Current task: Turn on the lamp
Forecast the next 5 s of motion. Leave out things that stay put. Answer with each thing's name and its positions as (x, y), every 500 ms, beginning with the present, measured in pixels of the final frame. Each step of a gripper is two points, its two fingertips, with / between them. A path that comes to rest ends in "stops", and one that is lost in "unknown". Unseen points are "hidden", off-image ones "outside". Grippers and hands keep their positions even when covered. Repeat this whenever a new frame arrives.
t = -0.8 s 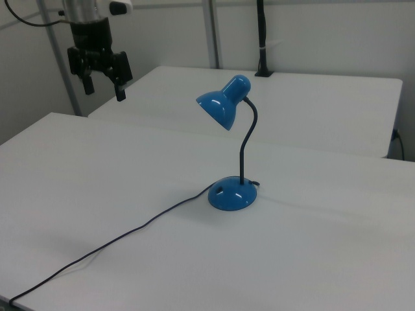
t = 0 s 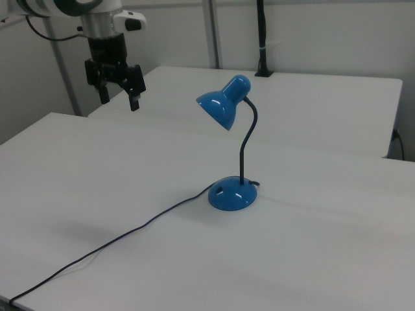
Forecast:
gripper: (135, 110)/(108, 103) (129, 110)/(107, 102) (122, 112)/(102, 102) (122, 122)/(111, 115) (132, 132)/(131, 131) (157, 146)/(157, 146) (185, 168)/(185, 168) (203, 178)/(203, 178) (221, 178)/(221, 178) (226, 183)/(225, 183) (223, 183)/(223, 183)

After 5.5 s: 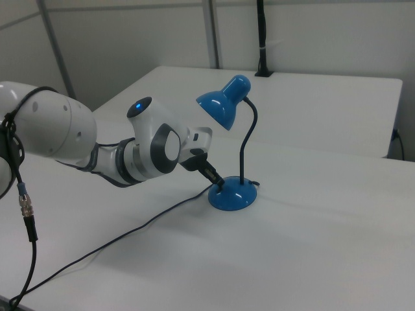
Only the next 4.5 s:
gripper: (223, 183)/(222, 183) (223, 185)/(222, 185) (223, 185)/(222, 185) (223, 185)/(222, 185) (224, 185)/(223, 185) (224, 185)/(224, 185) (217, 164)/(217, 164) (172, 165)/(172, 165) (134, 156)/(129, 154) (155, 139)/(127, 132)

